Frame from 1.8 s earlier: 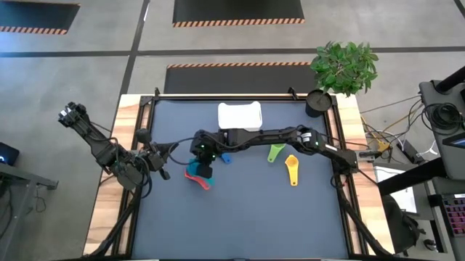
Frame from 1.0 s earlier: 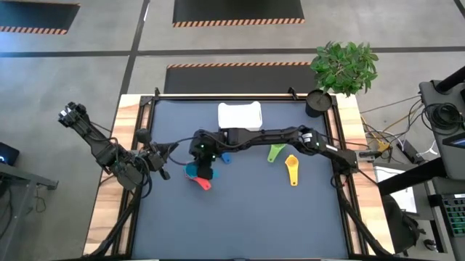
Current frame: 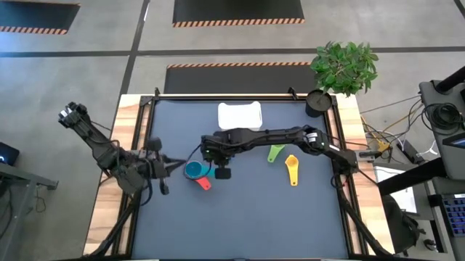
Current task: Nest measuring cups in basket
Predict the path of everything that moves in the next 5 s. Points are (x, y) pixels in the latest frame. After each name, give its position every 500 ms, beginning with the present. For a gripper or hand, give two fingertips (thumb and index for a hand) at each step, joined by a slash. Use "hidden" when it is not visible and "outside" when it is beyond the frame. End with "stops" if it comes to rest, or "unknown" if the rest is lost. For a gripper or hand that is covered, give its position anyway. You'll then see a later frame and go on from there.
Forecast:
robot's left gripper: (185, 162)/(185, 162) (184, 181)/(184, 181) (192, 194)/(192, 194) (198, 192)/(198, 192) (201, 190)/(201, 190) stops
robot's right gripper: (215, 161)/(215, 161) (221, 161)/(221, 161) (215, 165)/(215, 165) (213, 165)/(213, 165) (212, 164)/(212, 164) (212, 172)/(212, 172) (211, 169)/(211, 169) (212, 176)/(212, 176) (212, 170)/(212, 170) (211, 181)/(211, 181) (213, 176)/(213, 176)

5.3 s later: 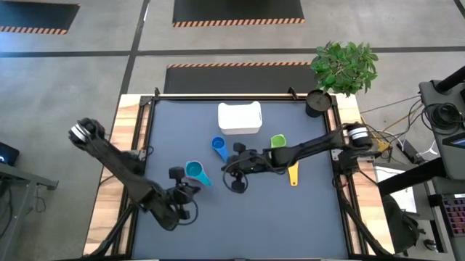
robot's left gripper: (200, 189)/(200, 189) (191, 164)/(191, 164) (183, 150)/(183, 150) (179, 146)/(179, 146) (176, 143)/(176, 143) stops
robot's right gripper: (220, 170)/(220, 170) (247, 167)/(247, 167) (264, 164)/(264, 164) (268, 151)/(275, 149) (270, 152)/(283, 150) (267, 150)/(279, 149) (265, 148)/(275, 148) (263, 147)/(274, 145) (264, 149)/(275, 146) stops

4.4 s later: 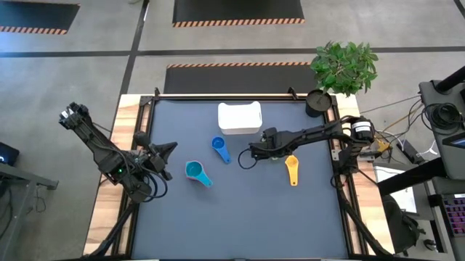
green measuring cup: (273, 147) (271, 146) (269, 145) (245, 147) (229, 154) (209, 161) (199, 166) (199, 169) stops
hand on the left: outside outside outside outside outside (5, 34)/(6, 39) (9, 74)/(11, 80) (18, 105)/(14, 111) (20, 144)/(15, 152) (21, 183)/(17, 192) outside
hand on the right: outside outside outside outside outside (78, 17)/(84, 17) (84, 48)/(89, 47) (92, 64)/(98, 63) outside outside outside
robot's left gripper: (177, 143)/(177, 143) (177, 143)/(177, 143) (177, 143)/(177, 143) (176, 143)/(176, 143) (176, 143)/(176, 143) (176, 143)/(176, 143) (176, 143)/(176, 143) (177, 143)/(177, 143) (177, 144)/(177, 144) (181, 153)/(181, 153) (186, 177)/(186, 177)
robot's right gripper: (266, 148)/(277, 145) (267, 149)/(275, 146) (266, 149)/(272, 147) (245, 154)/(251, 150) (227, 160)/(232, 155) (207, 167)/(212, 160) (201, 173)/(205, 166) (201, 175)/(206, 167) (207, 175)/(211, 165) (216, 166)/(217, 162) (222, 162)/(222, 162)

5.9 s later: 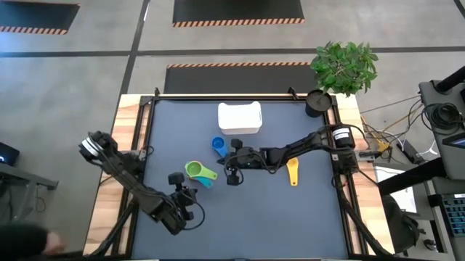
robot's left gripper: (197, 190)/(197, 190) (200, 189)/(200, 189) (201, 187)/(201, 187) (202, 187)/(202, 187) (200, 186)/(200, 186) (195, 173)/(195, 173) (188, 160)/(188, 160) stops
robot's right gripper: (217, 162)/(217, 162) (210, 169)/(210, 168) (209, 170)/(209, 170) (209, 176)/(209, 176) (213, 171)/(213, 171) (221, 159)/(221, 159) (221, 158)/(224, 152) (220, 155)/(229, 145) (221, 157)/(228, 148) (222, 157)/(225, 153) (218, 158)/(221, 153)

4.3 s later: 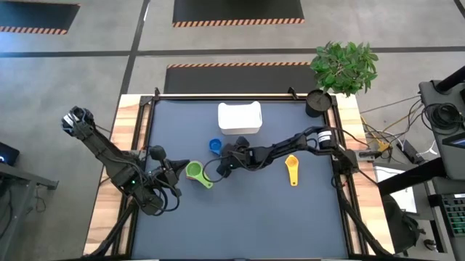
blue measuring cup: (219, 150) (216, 151) (208, 157) (202, 164) (199, 170) (198, 173) stops
robot's right gripper: (221, 158)/(225, 152) (222, 157)/(225, 152) (210, 164)/(213, 159) (204, 172)/(207, 167) (202, 177)/(205, 172) (201, 180)/(204, 174) (202, 181)/(205, 173) (214, 177)/(216, 169) (240, 149)/(240, 149) (268, 162)/(268, 162) (285, 164)/(290, 158)

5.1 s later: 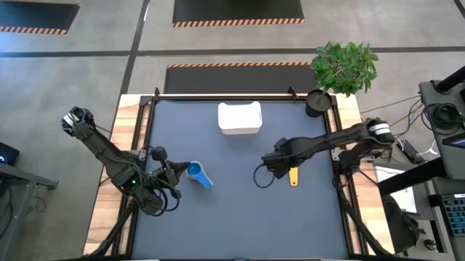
yellow measuring cup: (292, 169) (292, 169) (292, 169) (291, 168) (286, 165) (268, 161) (239, 161) (219, 168) (201, 173) stops
robot's right gripper: (287, 164)/(295, 158) (288, 172)/(301, 167) (287, 174)/(299, 170) (288, 174)/(295, 172) (286, 173)/(292, 170) (267, 169)/(272, 166) (238, 168)/(242, 162) (218, 174)/(221, 168) (204, 180)/(207, 174) (203, 177)/(206, 170) (201, 179)/(205, 169)

